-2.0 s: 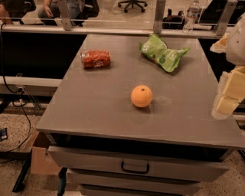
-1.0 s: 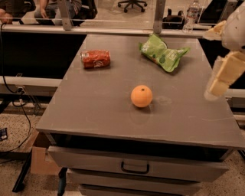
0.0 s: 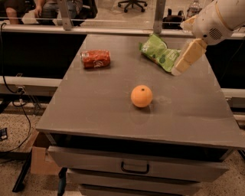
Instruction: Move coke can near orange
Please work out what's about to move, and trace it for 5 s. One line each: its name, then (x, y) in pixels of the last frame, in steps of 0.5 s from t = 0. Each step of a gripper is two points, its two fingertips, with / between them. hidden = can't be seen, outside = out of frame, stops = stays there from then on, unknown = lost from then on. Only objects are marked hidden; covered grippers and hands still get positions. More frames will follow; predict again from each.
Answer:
robot gripper: (175, 73)/(181, 25) (164, 69)/(174, 26) (161, 69)/(172, 27) (148, 68)/(159, 31) (137, 70)/(147, 35) (128, 73)/(134, 40) (119, 74)/(126, 43) (114, 72)/(121, 44) (109, 69)/(117, 42) (103, 69)/(109, 50) (101, 69)/(106, 54)

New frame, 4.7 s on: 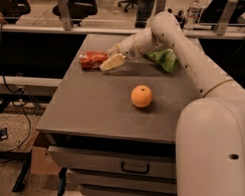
red coke can: (94, 60) (92, 62) (102, 61) (116, 60) (131, 58) (144, 62) (155, 64) (163, 67) (165, 74) (164, 79) (163, 82)
robot gripper: (102, 68)/(107, 53) (101, 69)/(106, 54) (111, 68)/(115, 54) (125, 67)/(130, 52) (139, 66)/(145, 51) (152, 69)/(158, 54) (164, 71)/(169, 56) (173, 73)/(178, 57) (175, 80)/(180, 65) (176, 87)/(179, 71) (175, 90)/(178, 74)

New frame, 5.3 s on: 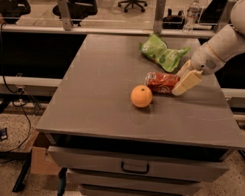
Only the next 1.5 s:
robot gripper: (175, 92)/(177, 75) (185, 89)/(191, 64) (195, 86)/(206, 53) (201, 84)/(215, 46)

